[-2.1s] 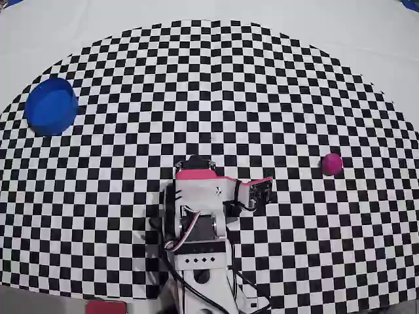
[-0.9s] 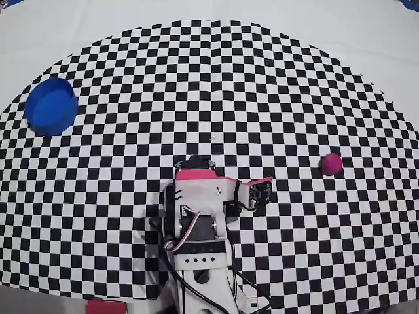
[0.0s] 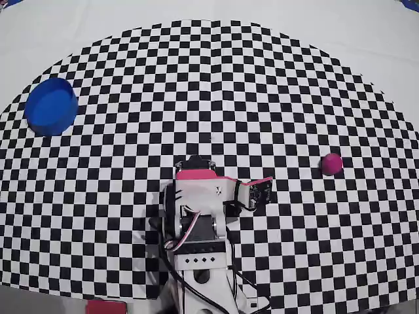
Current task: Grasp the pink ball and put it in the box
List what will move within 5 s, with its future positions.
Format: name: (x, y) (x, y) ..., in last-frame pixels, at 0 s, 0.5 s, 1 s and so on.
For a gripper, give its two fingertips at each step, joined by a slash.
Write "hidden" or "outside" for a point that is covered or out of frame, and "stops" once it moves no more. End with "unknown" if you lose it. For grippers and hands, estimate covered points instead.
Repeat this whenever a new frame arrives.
gripper: (197, 143)/(197, 143) (197, 143)/(197, 143) (197, 143)/(197, 143) (197, 143)/(197, 143) (197, 143)/(197, 143) (198, 138)/(197, 138) (200, 93)/(200, 92) (205, 79)/(201, 74) (210, 86)/(184, 82) (221, 85)/(192, 85) (238, 87)/(210, 85)

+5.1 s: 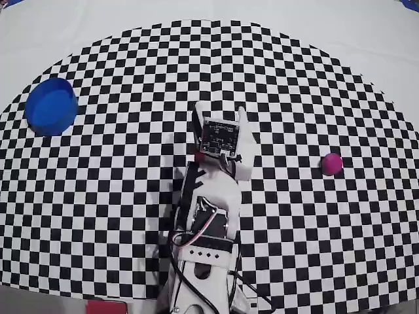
gripper: (243, 88)/(216, 85) (285, 100)/(258, 91) (322, 119)/(297, 105) (347, 139)/(325, 122) (357, 149)/(336, 130) (358, 150)/(338, 131) (358, 153)/(338, 134) (358, 154)/(335, 132) (357, 156)/(335, 135) (358, 157)/(336, 136) (362, 153)/(341, 134)

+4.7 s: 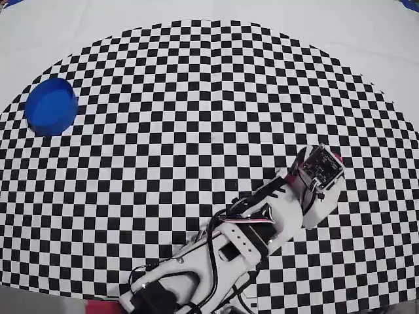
gripper: (360, 155)/(338, 135) (363, 154)/(342, 134) (365, 155)/(345, 137) (367, 154)/(348, 136) (368, 150)/(349, 133) (364, 148)/(345, 131) (367, 151)/(349, 134) (369, 154)/(351, 137) stops

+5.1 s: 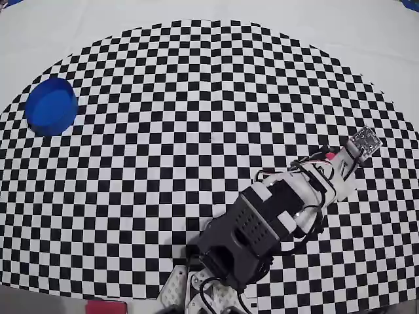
gripper: (370, 154)/(354, 137) (367, 154)/(351, 137) (366, 156)/(349, 139) (366, 155)/(359, 148) (374, 147)/(367, 139) (380, 137)/(373, 130) (386, 138)/(378, 130) (370, 120)/(361, 112) (328, 84)/(317, 78) (280, 66)/(269, 63) (245, 54)/(233, 53)

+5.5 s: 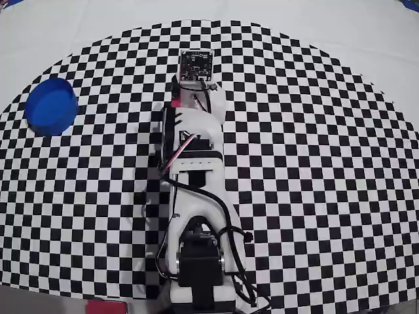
gripper: (202, 50)/(190, 51) (158, 56)/(146, 59) (133, 65)/(121, 69) (122, 68)/(111, 73) (97, 79)/(87, 85) (80, 89)/(70, 96) (74, 94)/(65, 101) (68, 85)/(58, 91) (63, 79)/(55, 86) (59, 77)/(51, 83) (56, 74)/(48, 81)

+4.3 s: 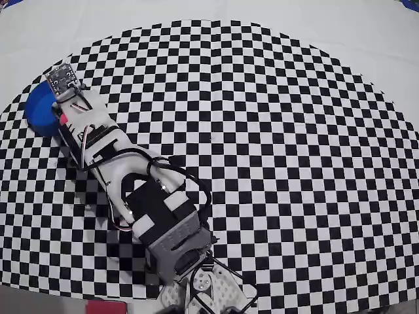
gripper: (61, 77)/(53, 84) (56, 75)/(48, 82) (54, 71)/(46, 77) (52, 70)/(45, 76) (51, 68)/(44, 74) (51, 68)/(43, 74) (45, 74)/(38, 80) (47, 75)/(40, 81) (46, 73)/(39, 79) (46, 73)/(39, 80) (46, 74)/(28, 90)

